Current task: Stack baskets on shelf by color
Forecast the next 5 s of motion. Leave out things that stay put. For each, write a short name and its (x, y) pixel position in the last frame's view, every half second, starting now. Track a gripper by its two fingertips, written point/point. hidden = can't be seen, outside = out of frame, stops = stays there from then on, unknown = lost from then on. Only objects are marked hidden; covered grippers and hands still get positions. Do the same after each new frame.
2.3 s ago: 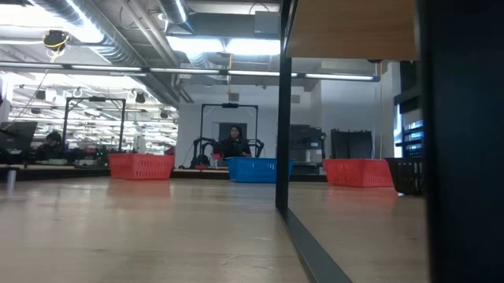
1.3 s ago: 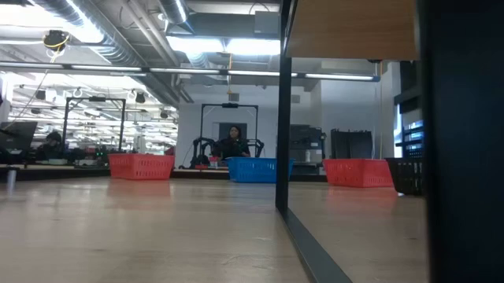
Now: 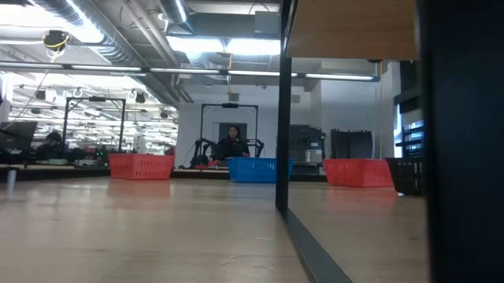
robot's left gripper: outside outside (177, 22)/(182, 14) (210, 37)/(215, 31) (215, 42)/(220, 36) (215, 47)/(219, 42) (210, 54)/(214, 50) stops
robot's right gripper: outside outside outside (416, 4)/(416, 4) (355, 40)/(355, 40) (331, 101)/(335, 104) (335, 134)/(341, 134) (338, 147)/(344, 146) (338, 154)/(343, 153) (339, 154)/(346, 153) (343, 153)/(350, 152)

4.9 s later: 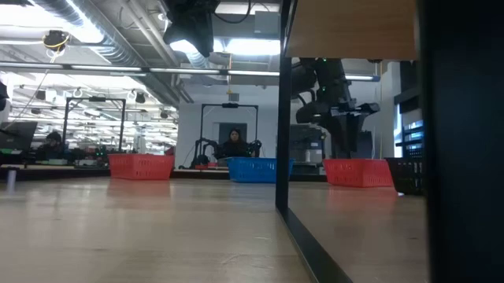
red plastic basket: (359, 172) (359, 172) (355, 167) (348, 134) (341, 89) hidden hidden hidden hidden hidden hidden
robot's left gripper: (210, 55)/(213, 51) (210, 55)/(213, 50) (210, 55)/(213, 50) (210, 55)/(213, 50) (209, 48)/(211, 44) (219, 38)/(221, 32) (225, 33)/(228, 27) (228, 14)/(227, 6) outside outside (227, 1)/outside
robot's right gripper: (345, 152)/(353, 151) (343, 162)/(351, 161) (349, 178)/(354, 177) (357, 143)/(357, 143) (348, 48)/(348, 48) outside outside outside outside stops

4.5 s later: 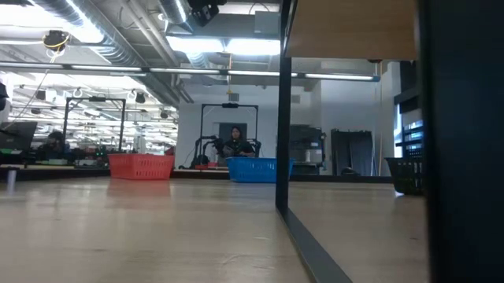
robot's left gripper: outside (227, 1)/outside (227, 2)/outside (227, 2)/outside (224, 4)/outside (196, 6)/outside (118, 5)/outside outside outside outside outside

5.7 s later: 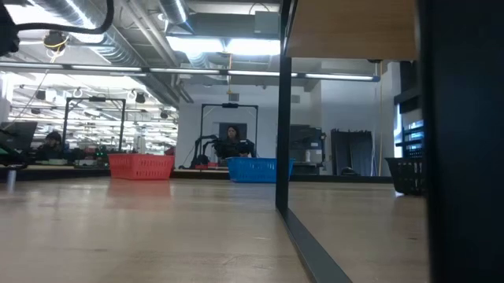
blue plastic basket: hidden hidden hidden hidden hidden (204, 21) (209, 19) (215, 17) (219, 14) (220, 11) (224, 4)
robot's left gripper: outside outside outside outside (75, 65)/(75, 65) (194, 15)/(194, 15) (219, 4)/(219, 4) (220, 5)/(220, 5) (217, 1)/(217, 1) outside outside

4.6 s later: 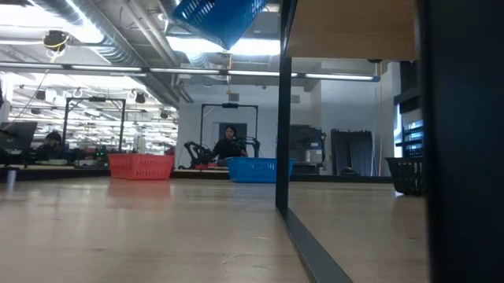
blue plastic basket: (220, 10) (225, 2) (231, 3) (239, 5) hidden hidden hidden hidden hidden hidden hidden

